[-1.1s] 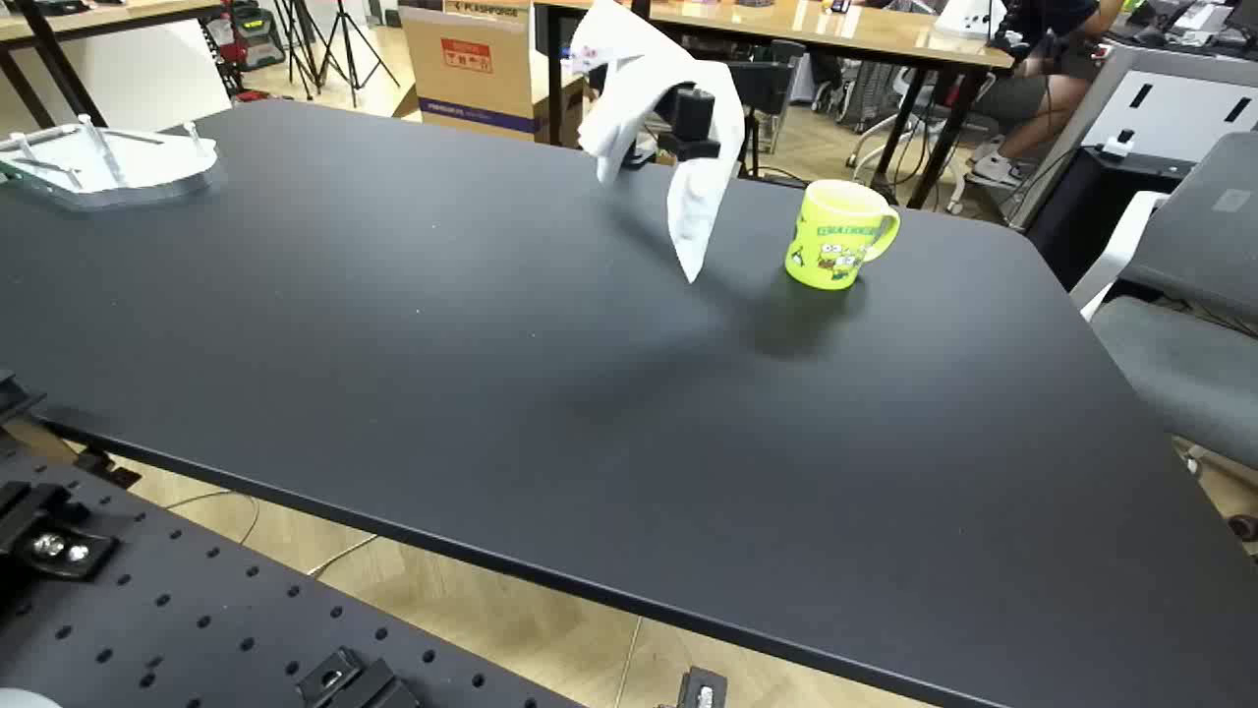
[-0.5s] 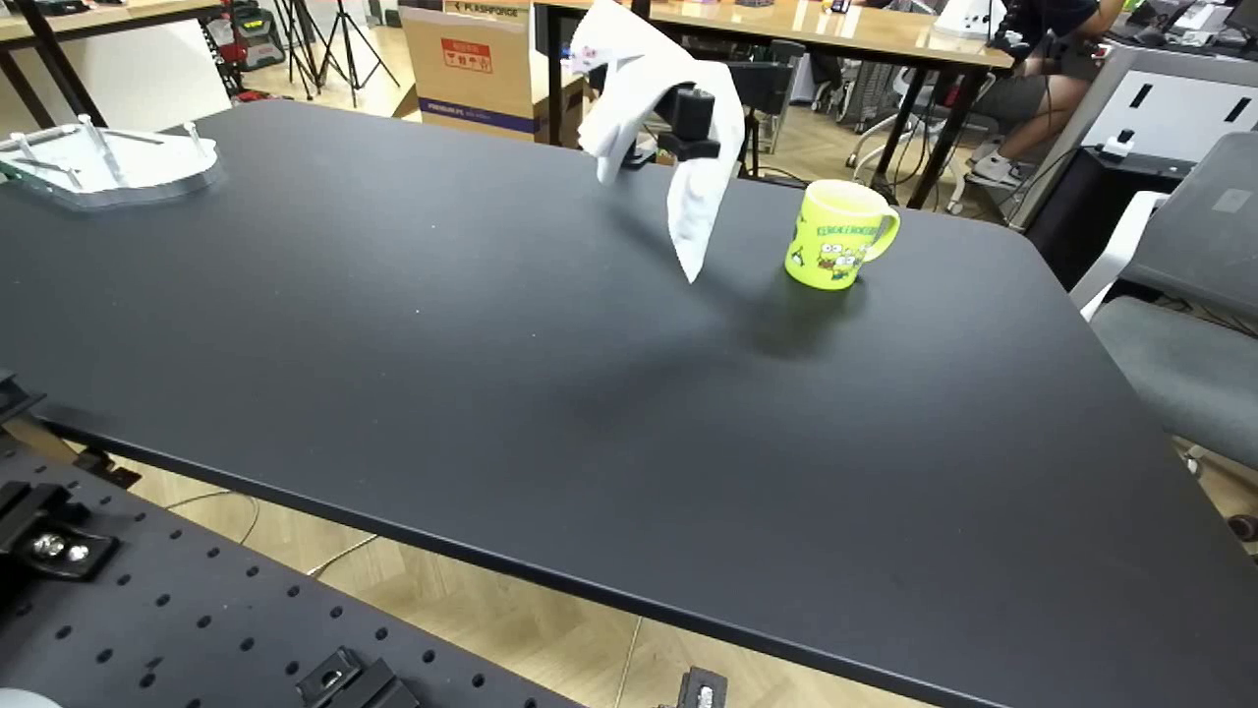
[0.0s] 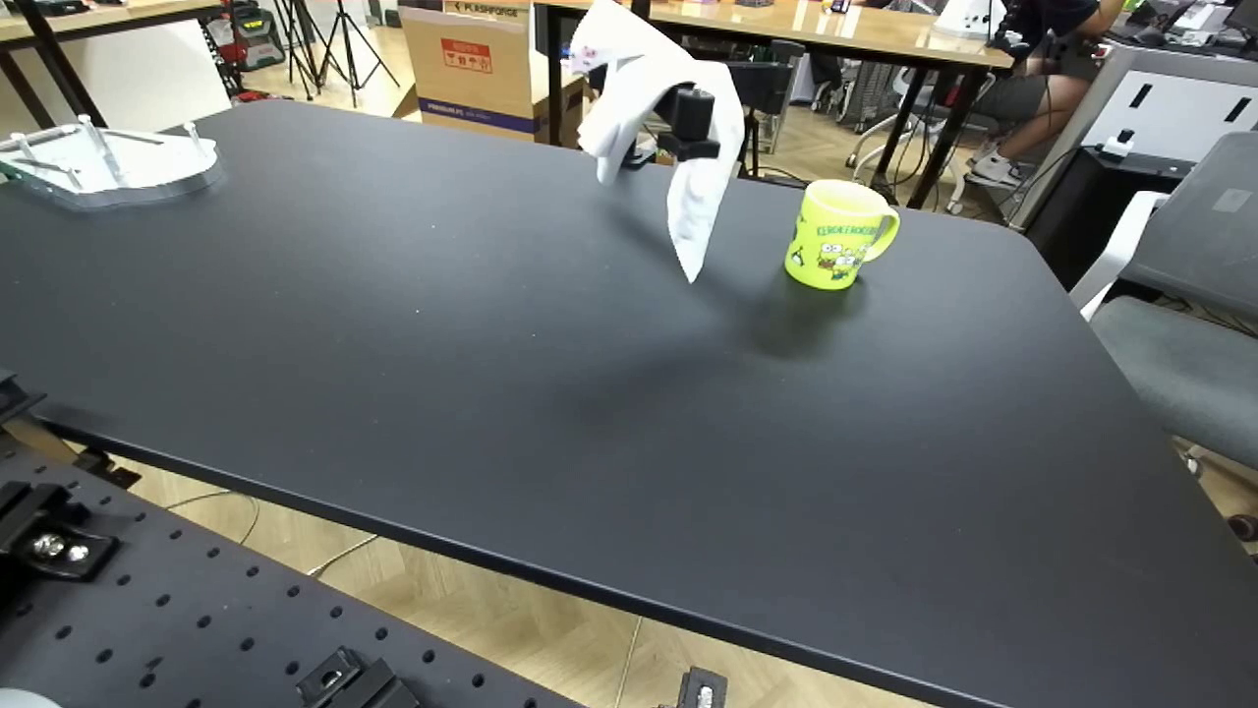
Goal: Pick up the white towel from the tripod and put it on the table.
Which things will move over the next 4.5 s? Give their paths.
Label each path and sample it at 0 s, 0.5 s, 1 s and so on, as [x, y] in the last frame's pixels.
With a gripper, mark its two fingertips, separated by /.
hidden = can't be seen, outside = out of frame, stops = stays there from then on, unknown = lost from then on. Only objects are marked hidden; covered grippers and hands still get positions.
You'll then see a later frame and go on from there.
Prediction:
white towel: [664, 122] [664, 122] [665, 122] [664, 123] [651, 116] [602, 131] [473, 199] [391, 245] [400, 253] [425, 274]
black two-finger gripper: outside outside outside [582, 51]/[659, 35] [564, 52]/[604, 44] [495, 60]/[514, 59] [372, 89]/[390, 87] [330, 117]/[349, 115] [368, 139]/[388, 137] [378, 140]/[441, 130]

